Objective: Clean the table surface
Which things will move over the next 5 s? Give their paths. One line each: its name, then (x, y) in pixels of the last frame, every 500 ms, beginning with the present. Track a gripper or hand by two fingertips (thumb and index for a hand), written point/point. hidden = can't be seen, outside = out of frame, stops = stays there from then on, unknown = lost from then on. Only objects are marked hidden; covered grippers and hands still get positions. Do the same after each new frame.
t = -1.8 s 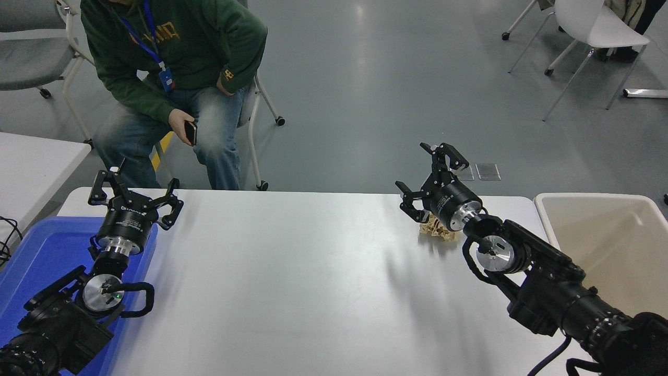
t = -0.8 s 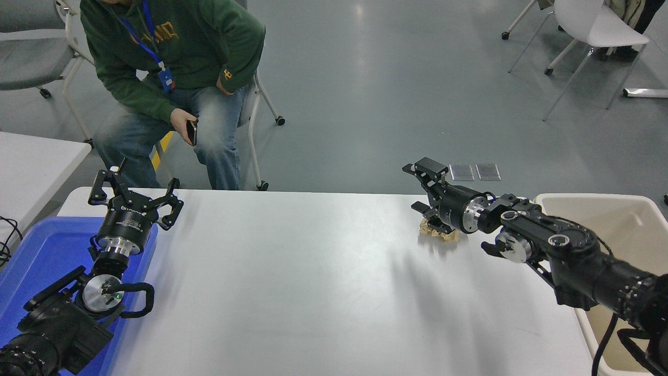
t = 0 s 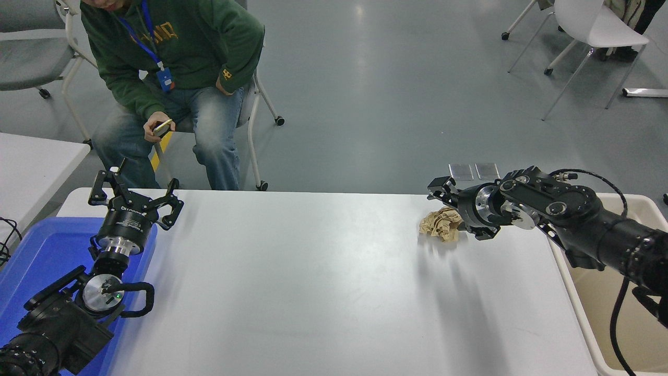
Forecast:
smartphone in yellow case: (163, 127) (148, 116) (57, 116) (36, 146) (32, 150) stops
grey wheeled chair: (202, 99) (202, 99) (202, 99) (202, 100) (200, 101) (197, 102) (198, 102) (203, 102) (229, 109) (249, 114) (254, 115)
left hand: (172, 124)/(159, 140) (162, 113)/(148, 128) (73, 114)/(45, 125) (47, 139)/(24, 154) (57, 142)/(38, 157) (126, 139)/(120, 153) (141, 134)/(135, 147) (144, 154)/(136, 164) (175, 166)/(169, 177) (199, 177)/(194, 187) (205, 180)/(200, 189)
right hand: (217, 84)/(227, 94) (218, 85)/(228, 95) (215, 85)/(225, 95) (212, 87)/(221, 96) (210, 89)/(219, 98) (212, 89)/(224, 100) (220, 91)/(228, 103) (221, 141)/(227, 156) (247, 161)/(254, 173) (271, 167)/(276, 182) (275, 166)/(281, 181)
robot's right gripper: (427, 192)/(453, 221) (419, 195)/(444, 224) (441, 193)/(464, 223) (448, 195)/(469, 226) (437, 200)/(453, 226) (433, 202)/(450, 230) (429, 198)/(445, 225) (429, 207)/(447, 233) (431, 214)/(443, 230) (430, 226)/(430, 226) (428, 227)/(428, 227)

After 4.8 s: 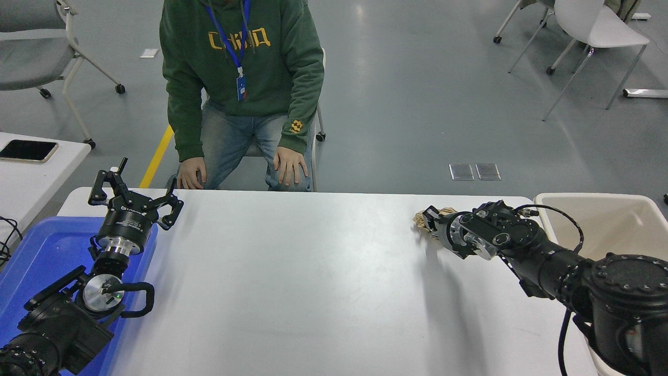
crumpled brown paper ball: (435, 222) (425, 225) (397, 218) (394, 192) (432, 150) (459, 140) (472, 141) (518, 146) (580, 165) (619, 192) (626, 206)
left hand: (204, 181)/(198, 189) (207, 179)/(201, 189) (238, 167)/(233, 177) (255, 160)/(253, 170) stops
right hand: (276, 166)/(281, 182) (273, 165)/(281, 181) (258, 160)/(266, 173) (249, 157)/(258, 169) stops
robot's right gripper: (429, 227)/(429, 227) (420, 227)/(420, 227) (383, 221)/(383, 221) (394, 183)/(394, 183) (432, 141)/(432, 141) (462, 129)/(462, 129) (471, 128)/(471, 128) (512, 132)/(512, 132) (587, 149)/(587, 149) (621, 183)/(621, 183) (623, 198)/(623, 198)

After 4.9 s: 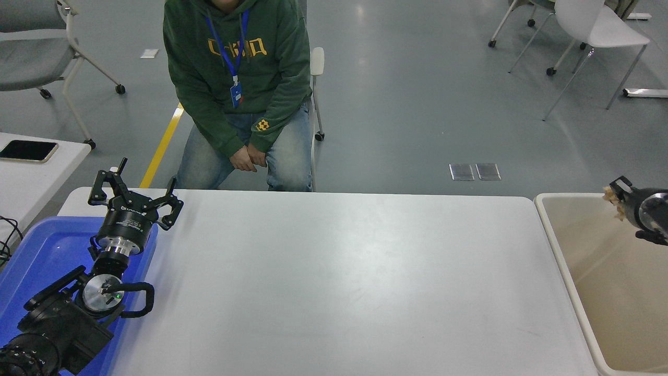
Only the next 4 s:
crumpled brown paper ball: (625, 204) (629, 218) hidden hidden hidden hidden hidden hidden hidden
grey wheeled chair: (254, 115) (254, 115) (254, 115) (254, 115) (254, 115) (254, 115) (254, 115) (260, 115) (286, 115)
robot's right gripper: (624, 196)/(624, 196) (626, 212)/(626, 212) (616, 200)/(654, 227) (616, 188)/(647, 220) (579, 153)/(585, 192) (517, 119)/(505, 160) (464, 125)/(440, 162) (434, 140)/(405, 172) (435, 142)/(405, 172)

